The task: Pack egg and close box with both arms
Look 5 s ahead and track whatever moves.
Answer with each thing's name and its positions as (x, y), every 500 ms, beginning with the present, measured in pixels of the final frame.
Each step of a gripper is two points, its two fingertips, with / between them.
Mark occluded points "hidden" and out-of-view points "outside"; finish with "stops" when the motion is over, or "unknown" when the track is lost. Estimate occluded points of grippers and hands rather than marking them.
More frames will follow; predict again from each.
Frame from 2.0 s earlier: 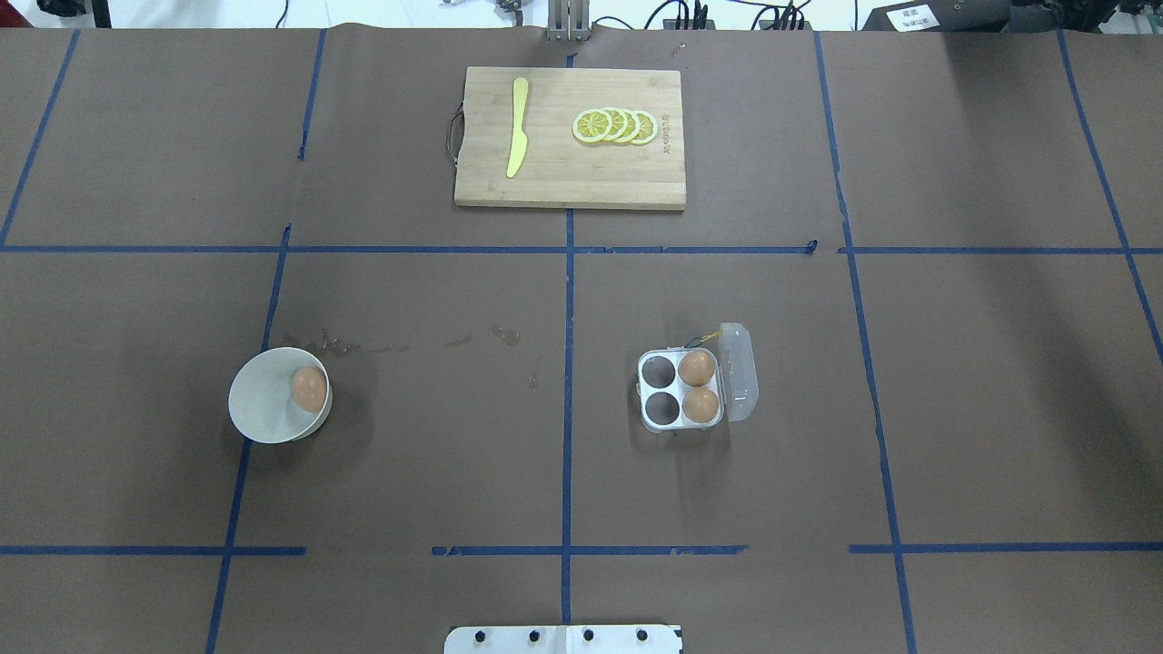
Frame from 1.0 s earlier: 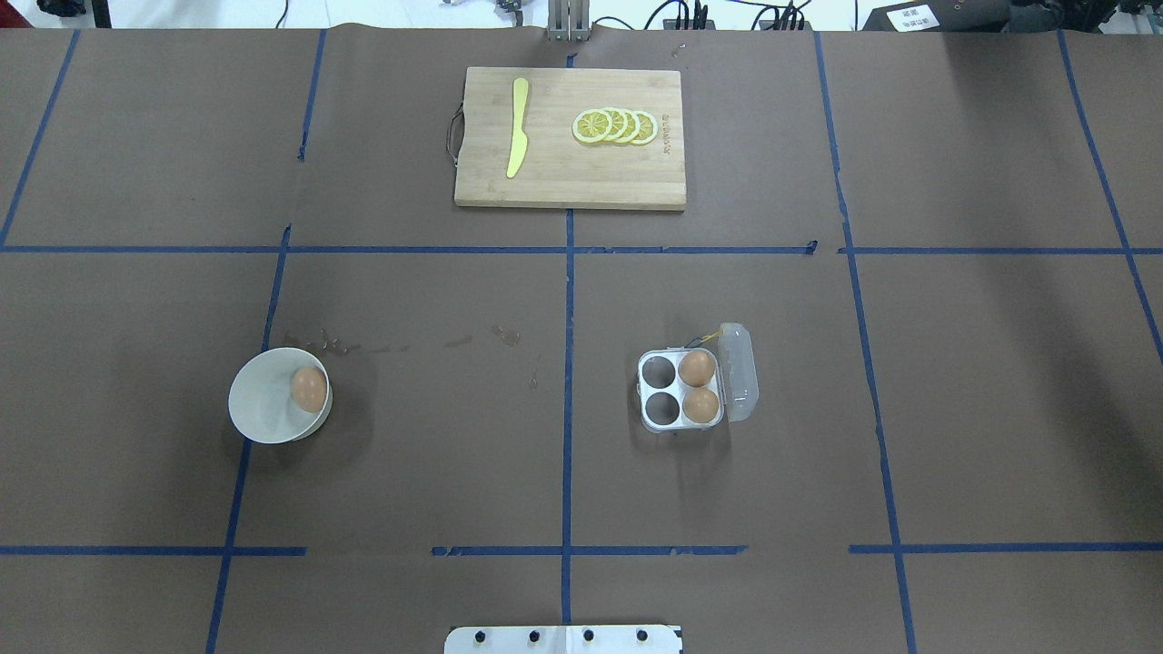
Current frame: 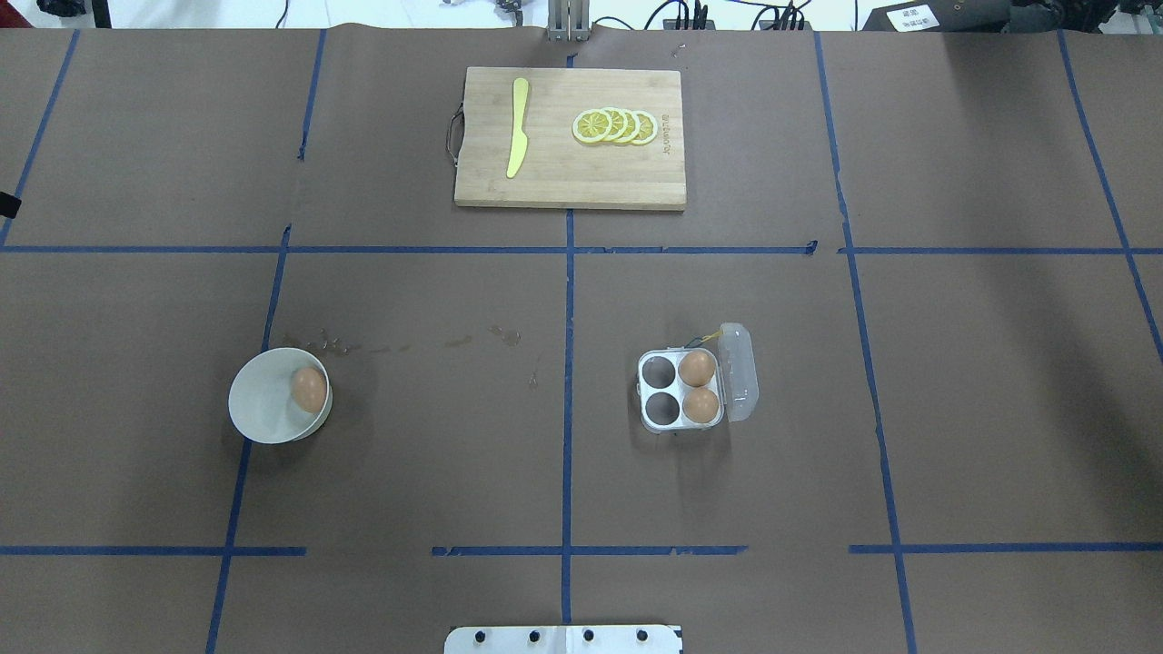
brown egg: (309, 389) (309, 389) (309, 389) (309, 389) (309, 389) (309, 389) (308, 389) (304, 391) (299, 389) (287, 373) (342, 339)
robot's left gripper: outside/(11, 210) (74, 263)/(137, 265) (193, 344)/(256, 336) (243, 378)/(299, 368) (259, 395)/(308, 389) (266, 394)/(314, 388) (272, 396)/(318, 390) (276, 401)/(321, 396) (289, 400)/(319, 397) (270, 383)/(301, 379) (317, 343)/(348, 339)
robot's right gripper: outside outside outside outside outside outside outside outside outside (1161, 219)/outside (1154, 218)/outside

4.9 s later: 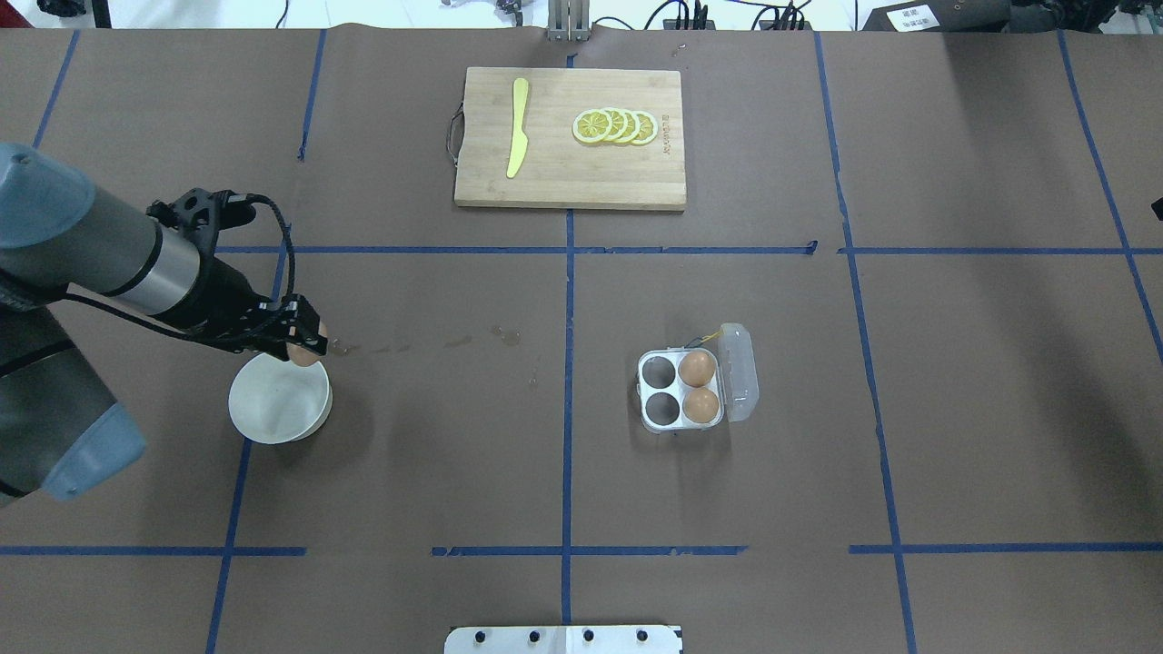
brown egg: (307, 343) (441, 331) (536, 356) (631, 380) (663, 394) (664, 401) stops
robot's left gripper: (289, 356)/(320, 351) (438, 342)/(471, 340) (576, 376)/(610, 377) (640, 393)/(674, 395) (643, 396)/(677, 399) (642, 401)/(677, 404) (623, 396)/(692, 402) (589, 352)/(658, 355) (462, 279)/(523, 282) (345, 225)/(404, 231) (314, 224)/(373, 228)
robot's right gripper: (1156, 219)/outside (1143, 222)/outside (1126, 230)/outside (1121, 232)/outside (1121, 232)/outside (1121, 232)/outside (1120, 233)/outside (1060, 240)/(1116, 231) (898, 271)/(951, 275) (805, 331)/(812, 332) (728, 354)/(728, 354)

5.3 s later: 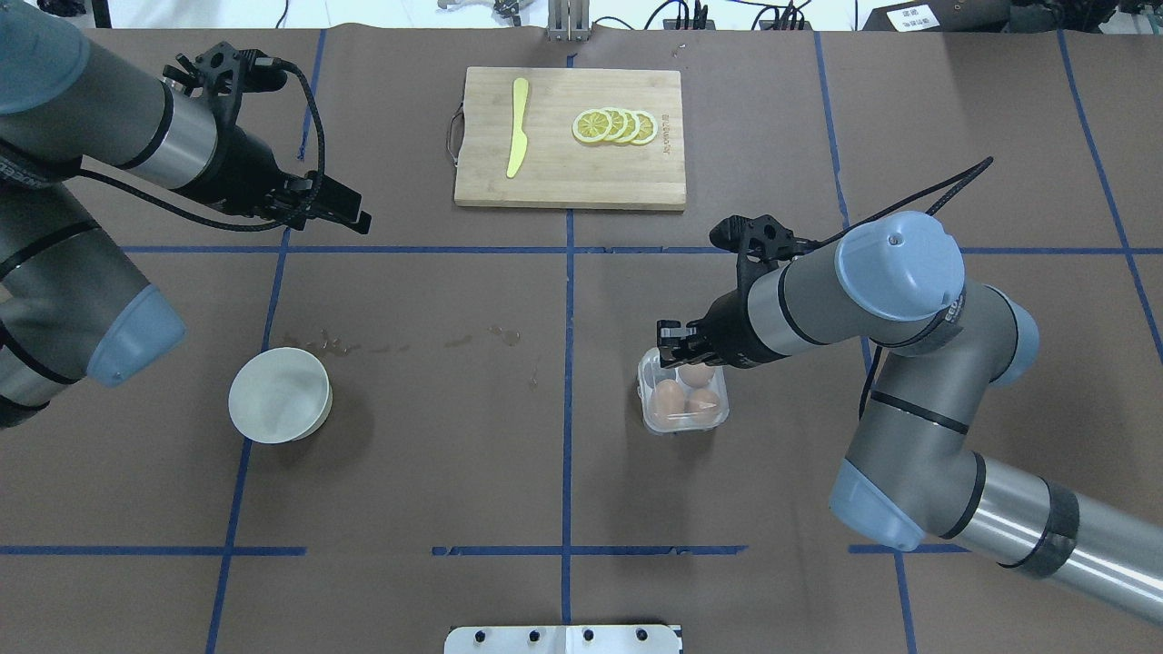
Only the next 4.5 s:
robot's left gripper: (307, 223)/(366, 227) (245, 197)/(304, 207) (51, 135)/(112, 166) outside outside outside outside outside outside outside
robot's right gripper: (670, 358)/(670, 358) (802, 271)/(802, 271) (993, 203)/(1017, 208) (1161, 187)/outside outside (1160, 217)/outside (1155, 227)/outside (1156, 229)/outside (1153, 226)/outside (1151, 223)/outside

